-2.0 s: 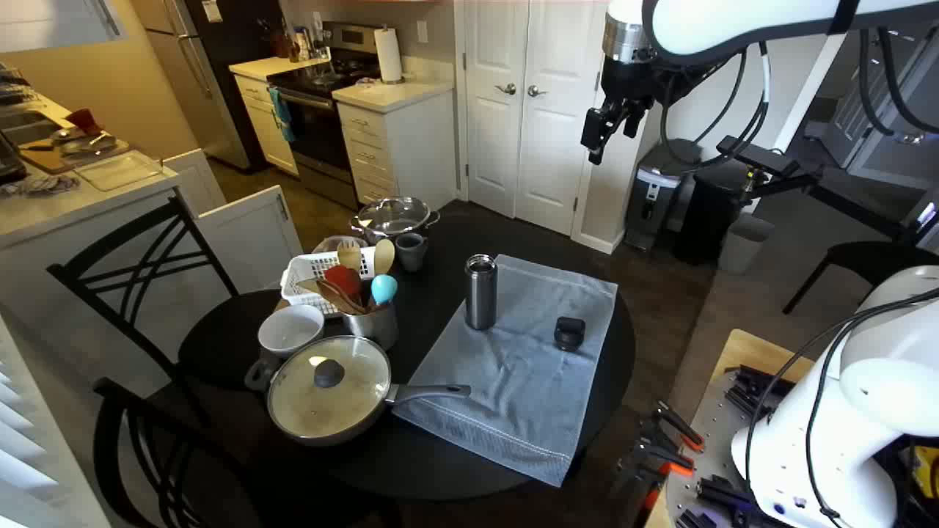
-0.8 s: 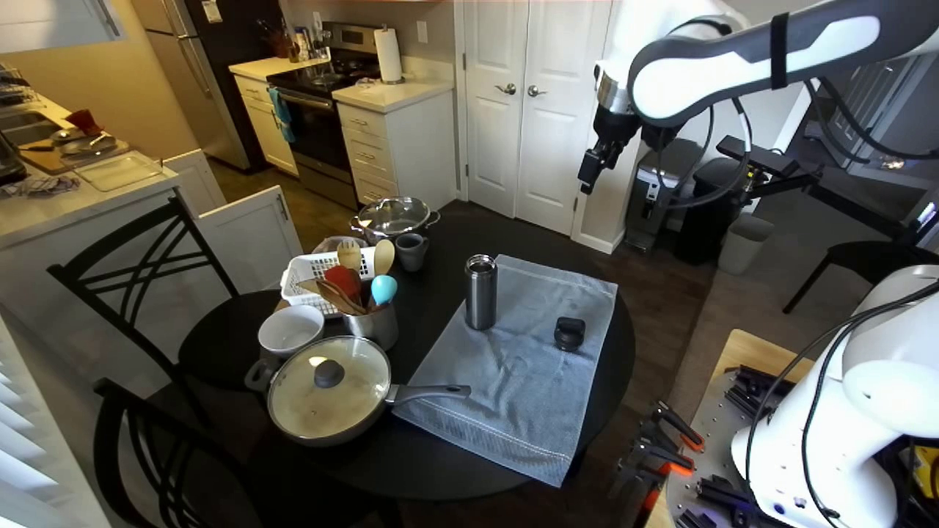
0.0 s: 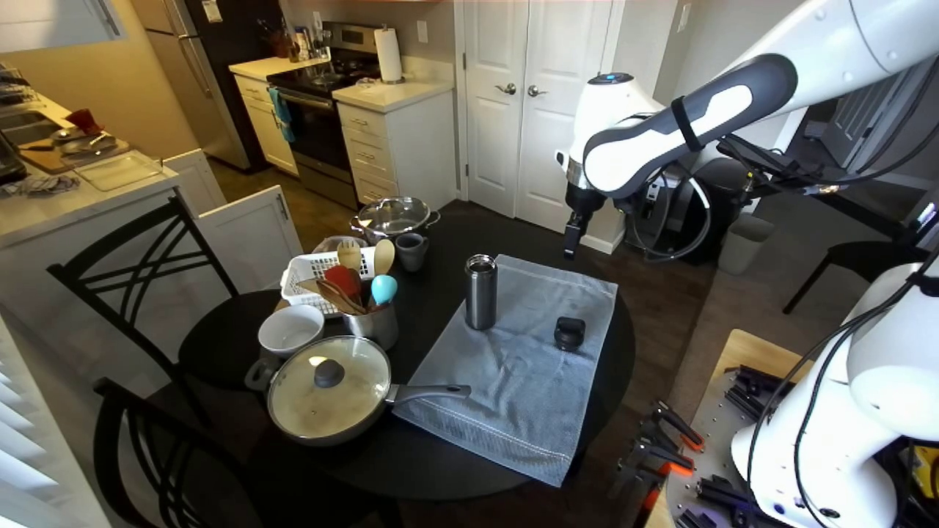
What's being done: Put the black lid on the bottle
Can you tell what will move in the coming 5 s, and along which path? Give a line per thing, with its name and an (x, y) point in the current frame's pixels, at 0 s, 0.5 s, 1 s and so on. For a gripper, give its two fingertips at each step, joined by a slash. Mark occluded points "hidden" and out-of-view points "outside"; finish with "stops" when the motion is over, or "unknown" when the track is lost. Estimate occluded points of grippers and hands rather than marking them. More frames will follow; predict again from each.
gripper: (581, 234)/(569, 257) (581, 236)/(569, 259) (550, 275)/(549, 298) (555, 287)/(560, 311) (574, 291)/(573, 316) (575, 312)/(566, 333) (570, 313)/(564, 334) (564, 311)/(566, 335) (570, 313)/(573, 336) (573, 317)/(575, 331) (570, 321)/(571, 327)

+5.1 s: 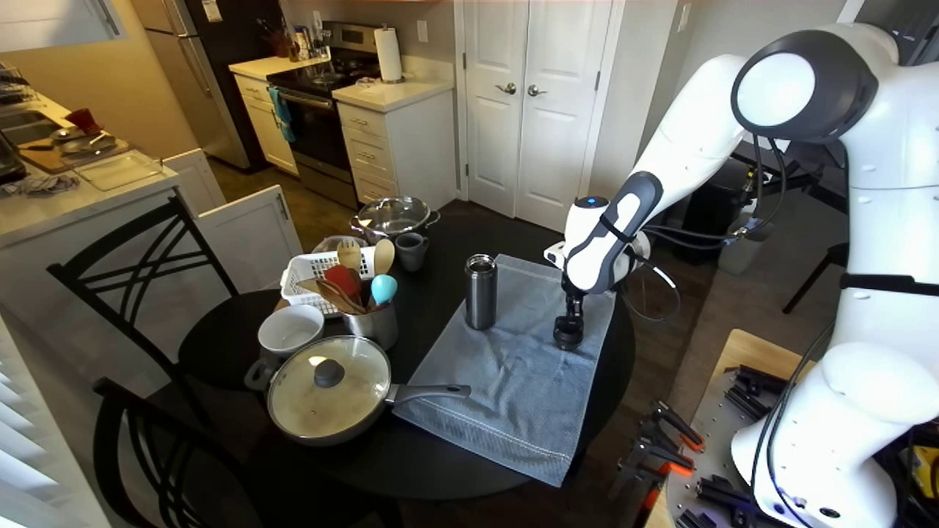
black bottle lid: (568, 333) (558, 305) (541, 274) (524, 250) (506, 243) (490, 237) (482, 234) (480, 240) (482, 246) stops
gripper: (570, 321)/(571, 327) (561, 295)/(561, 301) (547, 254)/(548, 260) (531, 233)/(530, 239) (506, 224)/(505, 230) (494, 221)/(494, 227) (486, 217)/(485, 222) (484, 223)/(483, 228) (485, 240)/(485, 245) stops

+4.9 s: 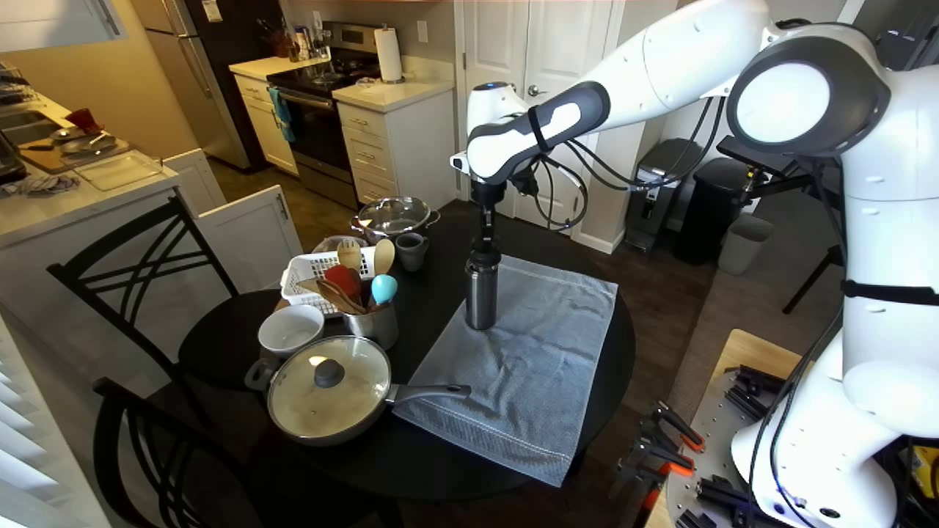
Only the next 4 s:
gripper: (487, 240)/(487, 245) (486, 238)/(486, 244) (486, 238)/(485, 243) (484, 239)/(484, 244) (482, 242)/(481, 247) (482, 244)/(482, 250) (482, 240)/(482, 251) (482, 226)/(480, 247) (482, 222)/(479, 243)

